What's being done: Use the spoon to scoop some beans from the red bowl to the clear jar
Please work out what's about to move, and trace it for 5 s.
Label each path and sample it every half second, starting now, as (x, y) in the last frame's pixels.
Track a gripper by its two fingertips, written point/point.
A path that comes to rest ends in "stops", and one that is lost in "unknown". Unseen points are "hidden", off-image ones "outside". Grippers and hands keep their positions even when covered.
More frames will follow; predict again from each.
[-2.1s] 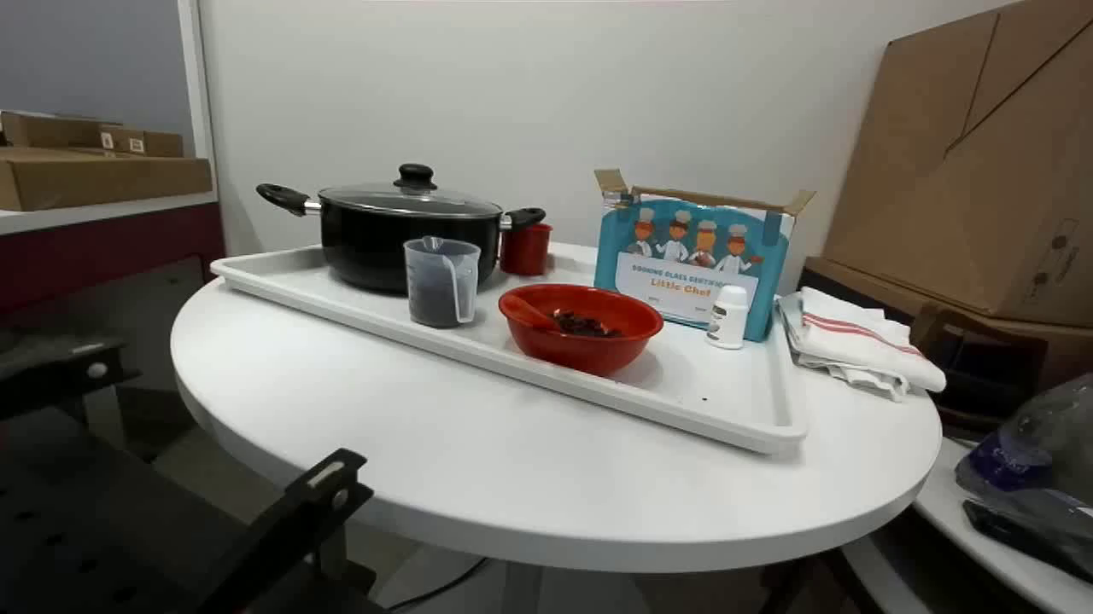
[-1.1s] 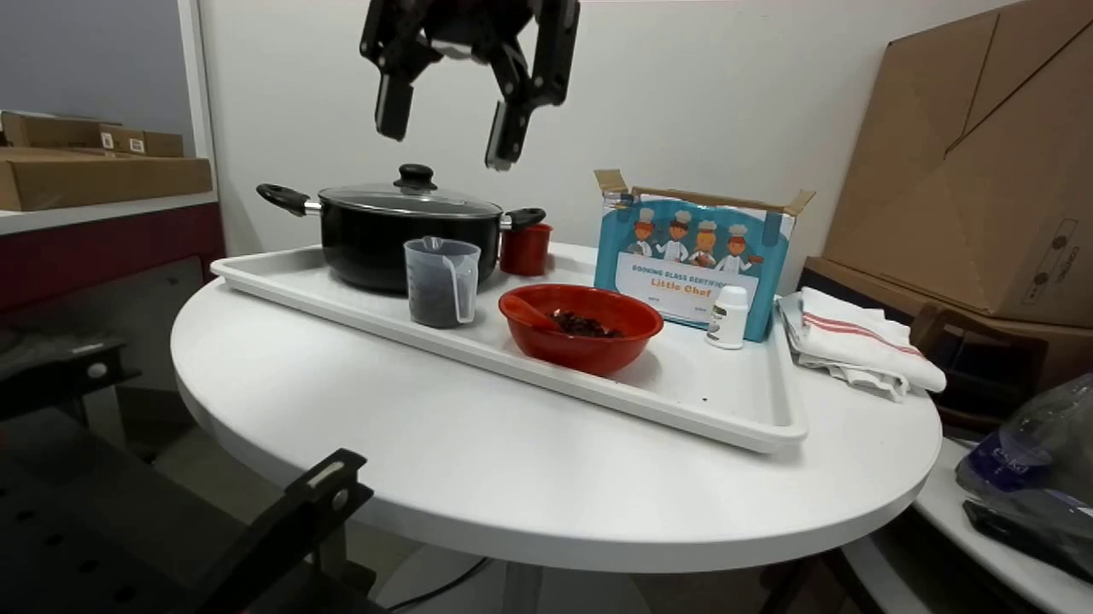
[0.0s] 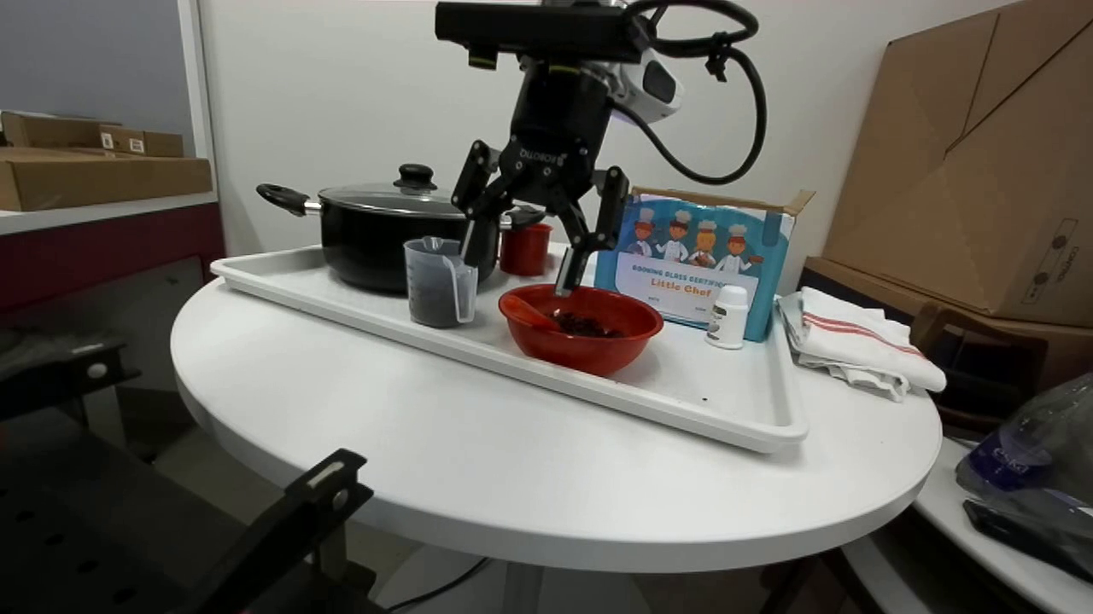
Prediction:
red-handled metal spoon: (546, 319) (546, 319) (546, 319) (541, 318) (534, 317) (534, 311) (540, 293) (531, 267) (521, 241) (467, 228) (435, 215)
gripper: (556, 293)/(471, 266) (558, 320)/(474, 291) (544, 334)/(469, 306) (516, 333)/(490, 323) (509, 329)/(489, 321) (506, 323)/(486, 315) (519, 300)/(499, 292) (521, 269)/(501, 262) (504, 241)/(483, 236) (455, 225)/(433, 221) (424, 212)/(402, 209)

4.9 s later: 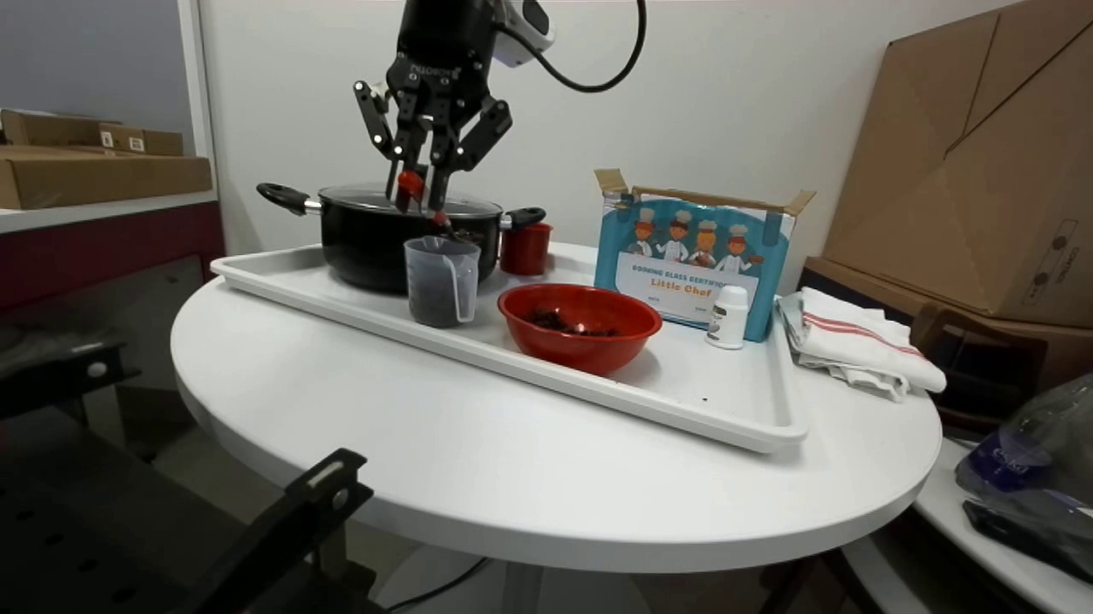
red-handled metal spoon: (435, 215) (432, 217) (428, 218) (421, 210) (422, 201) (430, 196) (428, 187) (427, 166) (429, 150) (431, 138) (431, 118)
gripper: (426, 213)/(404, 209) (423, 211)/(401, 210) (419, 211)/(397, 211) (412, 195)/(390, 196) (416, 180)/(392, 181) (426, 167)/(401, 168) (426, 161)/(402, 162) (424, 129)/(400, 128) (431, 105)/(407, 105) (426, 91)/(402, 89) (427, 62)/(402, 57)

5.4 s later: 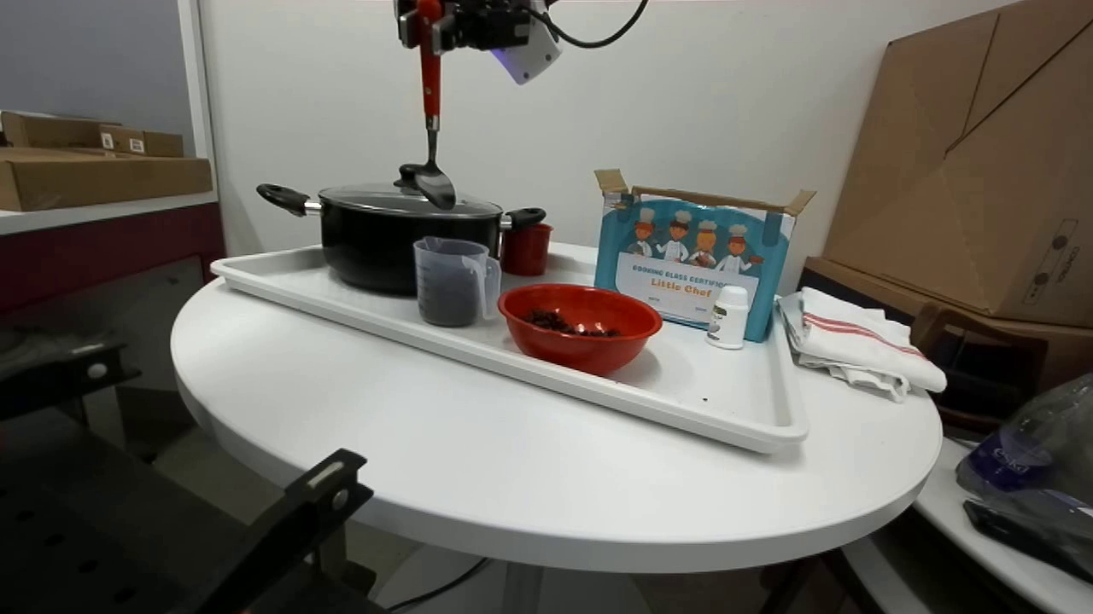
red-handled metal spoon: (432, 102) (437, 106) (465, 136) (471, 189) (461, 194) (482, 167) (510, 158) (541, 170) (554, 204) (566, 239) (577, 275)
gripper: (436, 40)/(413, 35) (440, 40)/(417, 35) (468, 93)/(446, 90) (469, 169)/(447, 165) (451, 183)/(427, 180) (455, 142)/(428, 141) (530, 159)/(500, 155) (546, 155)/(516, 146) (545, 175)/(519, 159) (559, 240)/(538, 222) (574, 262)/(553, 248)

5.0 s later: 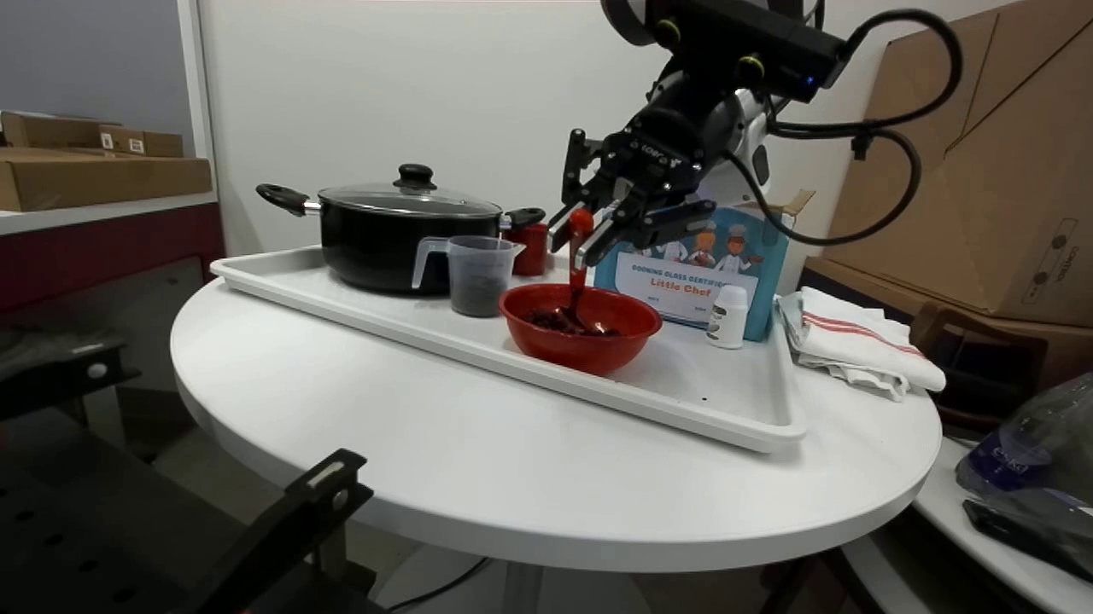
red-handled metal spoon: (577, 275) (576, 273) (531, 262) (523, 265) (535, 280) (545, 295) (552, 308) (551, 315) (539, 313) (524, 304) (518, 283)
red bowl of beans: (581, 327) (581, 327) (573, 327) (554, 323) stops
gripper: (574, 262)/(553, 248) (580, 253)/(555, 246) (534, 232)/(508, 227) (527, 233)/(500, 229) (541, 266)/(514, 261) (556, 292)/(531, 288) (561, 328)/(538, 324) (557, 340)/(534, 336) (539, 335)/(516, 331) (518, 318)/(495, 313) (513, 297)/(489, 292)

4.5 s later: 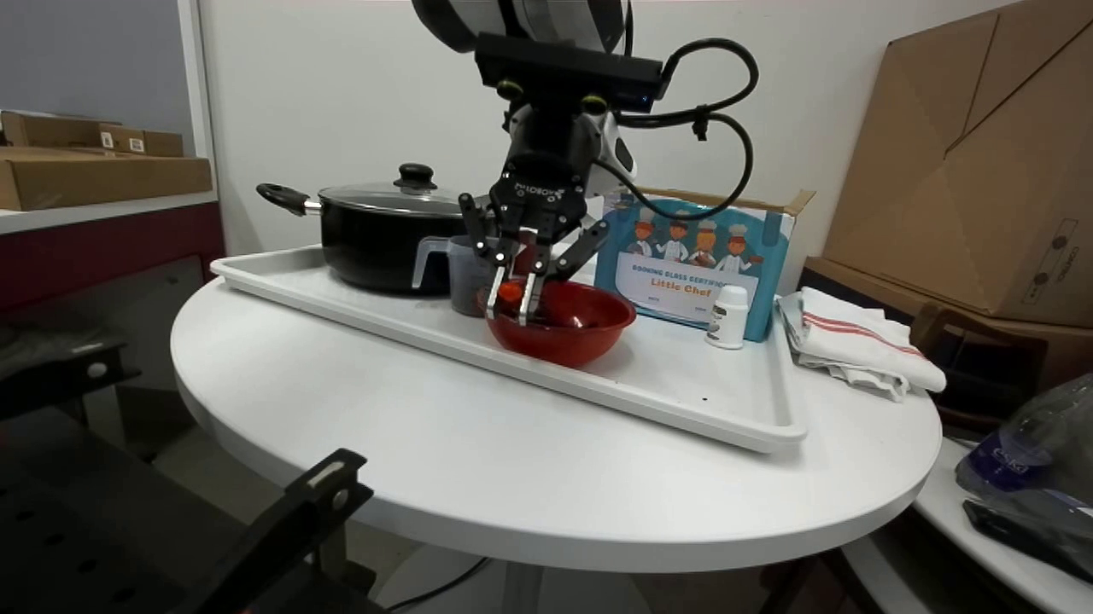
red-handled metal spoon: (524, 305) (518, 285) (519, 261) (509, 231) (503, 212) (505, 189) (491, 201) (488, 209) (478, 211) (465, 205) (462, 200)
gripper: (519, 320)/(496, 315) (513, 298)/(489, 293) (512, 278)/(489, 273) (504, 243)/(481, 239) (499, 223)/(477, 220) (505, 194)/(483, 191) (486, 203)/(465, 200) (485, 213)/(465, 211) (477, 208)/(457, 206) (458, 193)/(438, 191) (454, 182)/(434, 180)

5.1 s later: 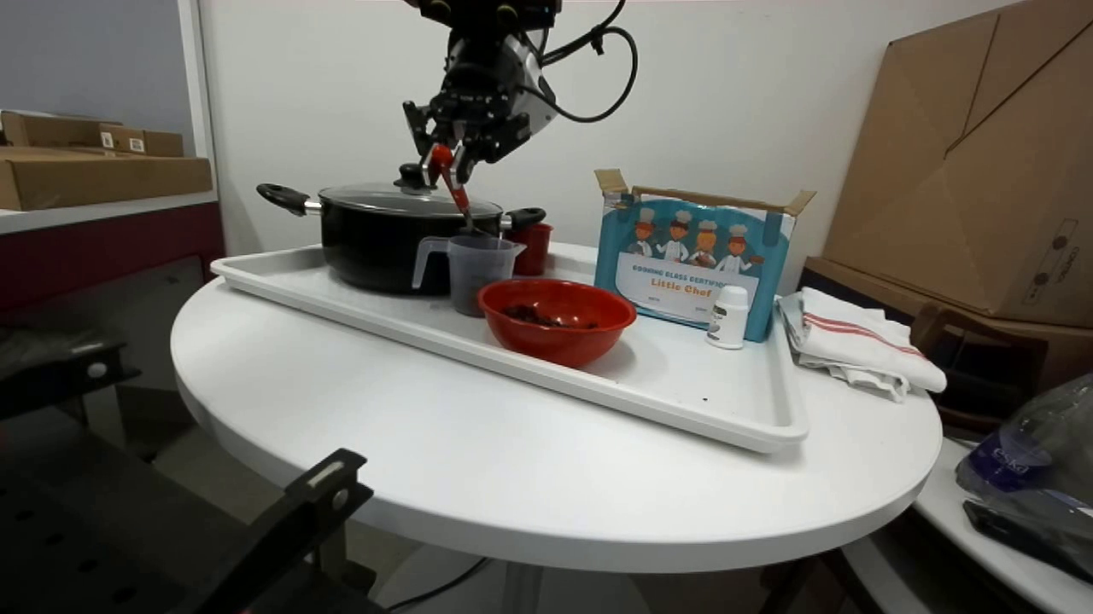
red-handled metal spoon: (461, 200) (456, 192) (456, 184) (454, 176) (451, 168) (457, 160) (462, 153) (470, 158) (484, 174) (495, 191) (492, 200)
gripper: (454, 181)/(434, 179) (446, 168)/(426, 165) (447, 157)/(426, 154) (445, 151)/(425, 148) (438, 134)/(418, 130) (444, 125)/(425, 119) (451, 117)/(433, 110) (446, 109)/(428, 101) (460, 121)/(442, 114) (485, 168)/(465, 163) (489, 182)/(465, 177)

